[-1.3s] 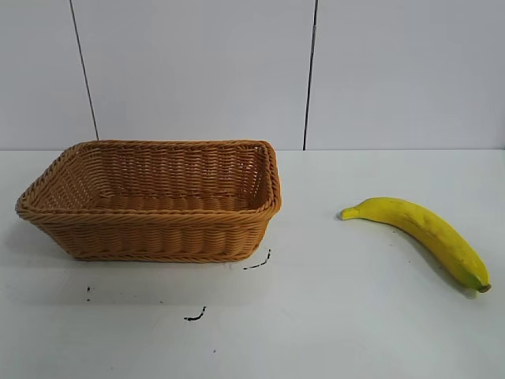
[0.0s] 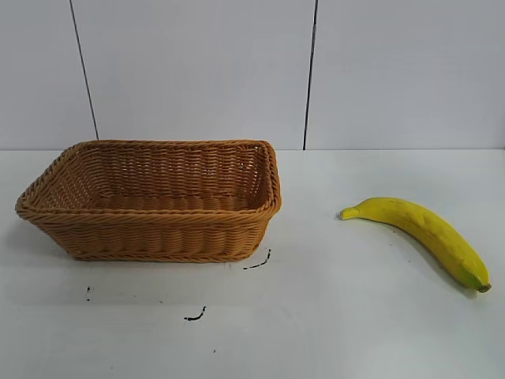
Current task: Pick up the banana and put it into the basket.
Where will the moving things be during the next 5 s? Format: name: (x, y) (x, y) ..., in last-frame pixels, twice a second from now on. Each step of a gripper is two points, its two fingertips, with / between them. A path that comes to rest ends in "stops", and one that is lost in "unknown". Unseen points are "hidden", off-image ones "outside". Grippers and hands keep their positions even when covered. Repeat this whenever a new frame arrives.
yellow banana: (426, 231) (426, 231) (426, 231) (426, 231) (426, 231) (426, 231) (426, 231) (426, 231) (429, 231) (434, 212) (427, 144)
robot's right gripper: outside outside (482, 106)/outside (465, 106)/(503, 97) (459, 104)/(498, 97) (437, 163)/(475, 158) (418, 209)/(455, 204) (411, 235)/(447, 229) (420, 236)/(439, 234) (425, 229)/(443, 227) (427, 132)/(445, 130)

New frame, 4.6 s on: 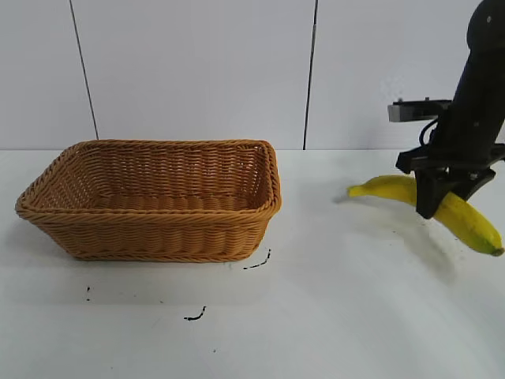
yellow banana: (436, 205) (425, 129) (366, 100) (269, 108) (193, 120) (165, 145) (168, 185) (170, 195) stops
robot's right gripper: (425, 215)/(442, 213) (426, 117)/(445, 115) (352, 109)/(369, 105) (262, 118)/(277, 109) (177, 110)/(189, 96) (168, 156)/(178, 141) (155, 154)/(179, 124) (186, 101)/(226, 87) (312, 82)/(353, 82) (430, 80)/(475, 81) (463, 101)/outside

